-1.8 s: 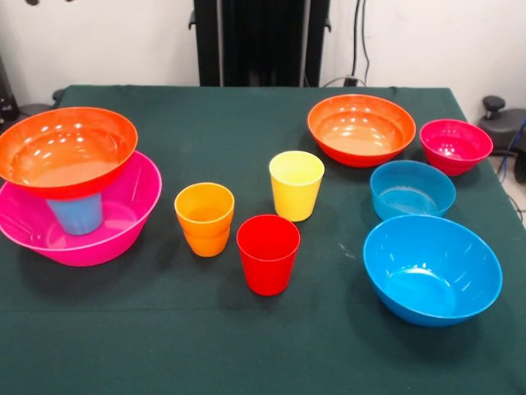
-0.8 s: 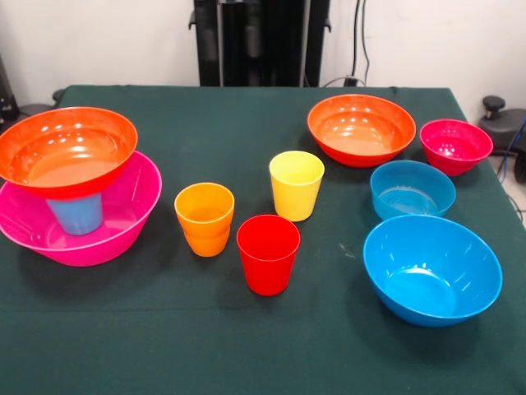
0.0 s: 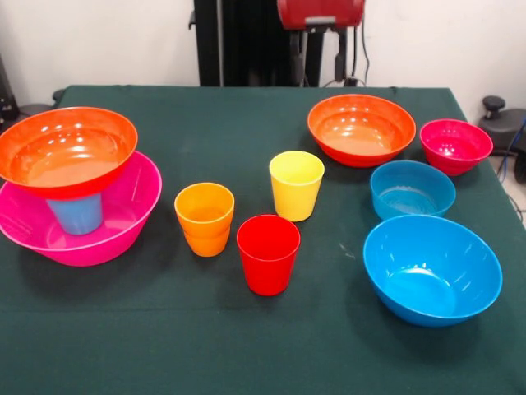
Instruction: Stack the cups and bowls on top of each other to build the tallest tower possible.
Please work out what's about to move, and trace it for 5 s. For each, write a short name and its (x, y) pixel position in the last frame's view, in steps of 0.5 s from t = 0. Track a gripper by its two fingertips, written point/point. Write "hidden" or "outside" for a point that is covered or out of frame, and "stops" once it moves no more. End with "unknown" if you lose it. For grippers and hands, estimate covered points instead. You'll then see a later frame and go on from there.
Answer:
gripper: (338, 78)/(307, 78) (314, 112)/(285, 109) (291, 132)/(262, 128) (286, 142)/(256, 136) (273, 156)/(243, 151) (271, 163)/(243, 157) (274, 164)/(245, 158) (275, 166)/(247, 160) (281, 173)/(254, 168) (285, 178)/(259, 172) (291, 186)/(266, 181)

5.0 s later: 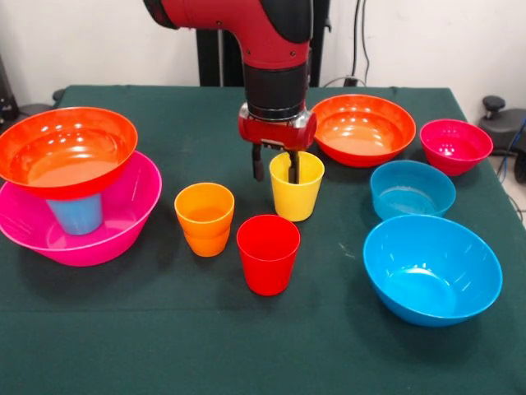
yellow cup: (296, 185) (296, 185) (299, 177) (285, 144) (262, 93) (251, 43) (172, 18) (86, 19) (37, 47) (52, 86) (71, 109)
gripper: (291, 186)/(266, 181) (289, 190)/(270, 186) (279, 187)/(279, 187) (267, 161)/(267, 161) (239, 99)/(239, 99) (233, 53)/(233, 53) (159, 28)/(159, 28) (65, 33)/(65, 33) (25, 63)/(25, 63) (42, 102)/(42, 102) (60, 125)/(60, 125)

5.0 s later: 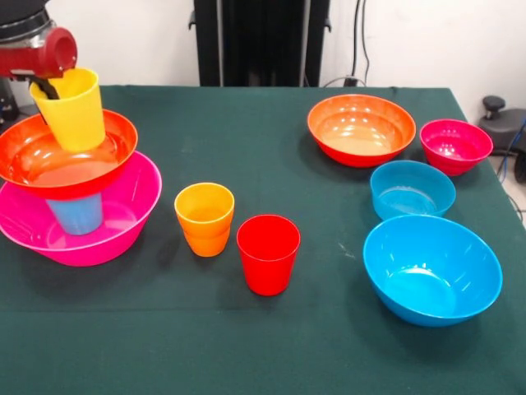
yellow cup: (71, 109) (67, 116) (61, 117) (59, 117) (56, 118) (60, 123) (64, 124) (58, 128) (55, 132) stops
gripper: (59, 124)/(59, 124) (56, 132)/(56, 132) (51, 131)/(51, 131) (50, 131)/(50, 131) (45, 132)/(45, 132) (46, 135)/(46, 135) (62, 140)/(35, 138) (50, 134)/(22, 132) (22, 117)/outside outside outside

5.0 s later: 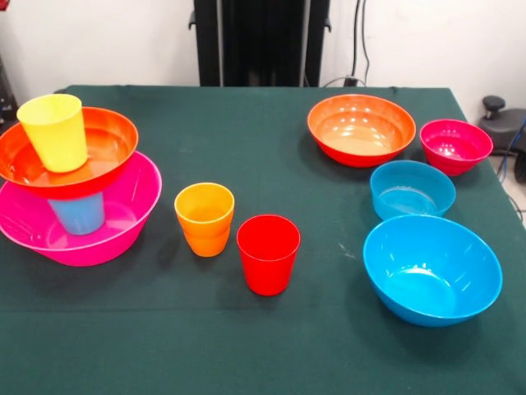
gripper: outside (68, 47)/(32, 44) (178, 52)/(142, 51) (258, 77)/(223, 76) (272, 82)/(239, 79) (291, 99)/(260, 97) (300, 115)/(270, 113) (304, 128)/(275, 126) (308, 122)/(279, 121) (311, 112)/(283, 111) (312, 111)/(284, 110)

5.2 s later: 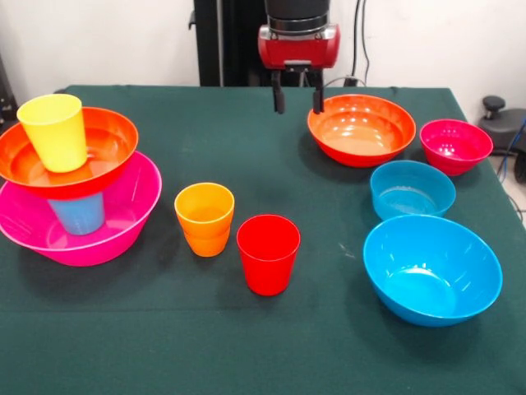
gripper: (316, 112)/(288, 112) (327, 124)/(300, 124) (333, 130)/(307, 131) (321, 130)/(296, 129) (318, 131)/(294, 130) (322, 131)/(298, 130) (320, 130)/(296, 129) (322, 134)/(298, 133) (325, 137)/(302, 136) (317, 135)/(312, 135) (311, 132)/(308, 132)

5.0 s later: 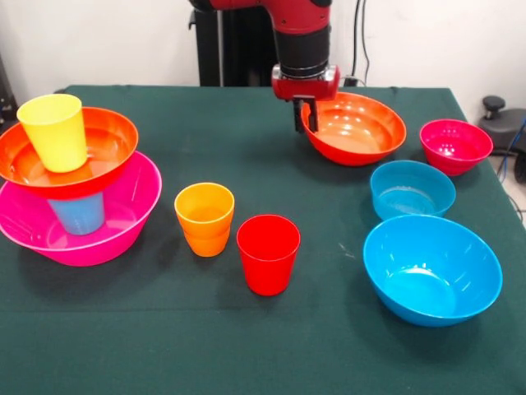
shallow orange bowl: (353, 128) (332, 130) (293, 127) (289, 116) (287, 95) (249, 68) (207, 41) (197, 27) (182, 24) (140, 31) (129, 39)
gripper: (311, 132)/(308, 132) (293, 128)/(292, 128) (248, 118)/(248, 118) (245, 109)/(245, 109) (248, 88)/(248, 88) (204, 58)/(204, 58) (153, 29)/(153, 29) (153, 18)/(153, 18) (141, 21)/(141, 21) (112, 27)/(112, 27) (109, 35)/(109, 35)

